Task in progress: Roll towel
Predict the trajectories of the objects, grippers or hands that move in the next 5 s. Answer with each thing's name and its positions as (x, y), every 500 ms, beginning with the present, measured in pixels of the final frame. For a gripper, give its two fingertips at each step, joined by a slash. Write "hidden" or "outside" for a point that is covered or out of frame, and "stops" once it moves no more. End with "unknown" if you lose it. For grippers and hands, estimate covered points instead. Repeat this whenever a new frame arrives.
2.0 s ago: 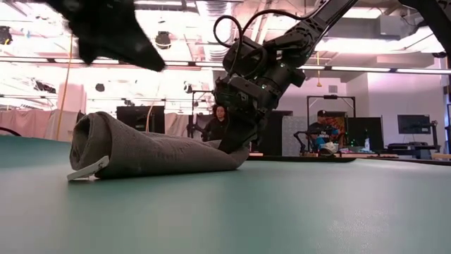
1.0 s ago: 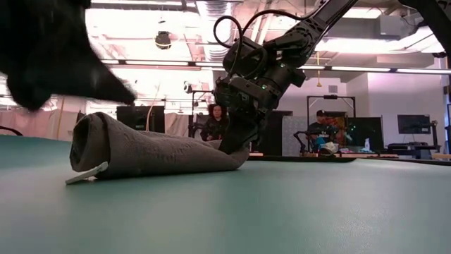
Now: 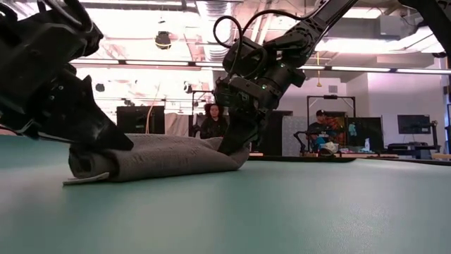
rolled gray towel: (156, 156) (159, 155) (157, 152) (157, 153) (158, 154) (159, 153) (188, 155) (215, 156) stops
left gripper: (130, 149)/(133, 144) (107, 160)/(111, 156) (96, 129)/(100, 126) (124, 142)/(128, 139) (147, 152)/(151, 149) (151, 152)/(155, 149) (174, 151)/(177, 147) (192, 144)/(196, 141) (181, 122)/(184, 118) (169, 99)/(172, 95) (166, 111)/(169, 107)
right gripper: (222, 155)/(217, 152) (225, 159)/(221, 157) (223, 159)/(218, 157) (222, 159)/(217, 156) (218, 147)/(214, 144) (202, 108)/(200, 104) (214, 133)/(210, 130) (226, 151)/(221, 148) (221, 148)/(217, 145) stops

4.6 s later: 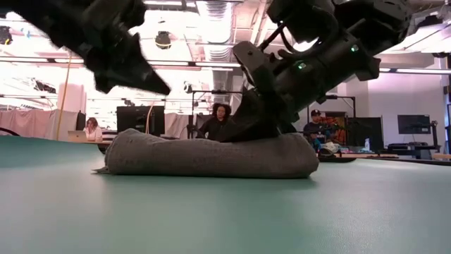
left gripper: (167, 95)/(170, 90) (166, 115)/(169, 111) (165, 135)/(168, 131) (164, 149)/(168, 145) (165, 138)/(169, 134) (166, 128)/(170, 123) (169, 101)/(173, 95) outside outside outside outside
right gripper: (216, 144)/(212, 140) (220, 146)/(217, 143) (225, 148)/(222, 145) (228, 148)/(225, 145) (222, 139)/(219, 135) (216, 130)/(213, 126) (217, 104)/(215, 99) outside outside outside outside

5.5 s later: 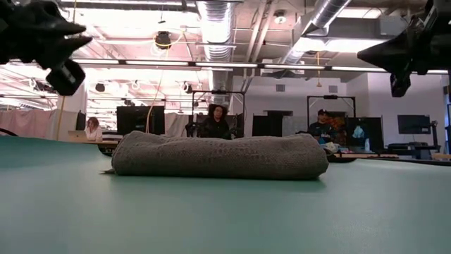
left gripper: (92, 39)/(86, 28) (92, 47)/(86, 36) (92, 50)/(87, 40) (92, 50)/(87, 40) (92, 50)/(87, 40) (89, 47)/(83, 37) (89, 47)/(84, 37) (89, 47)/(84, 37) (96, 52)/(91, 42) (101, 55)/(97, 46) (101, 57)/(97, 48)

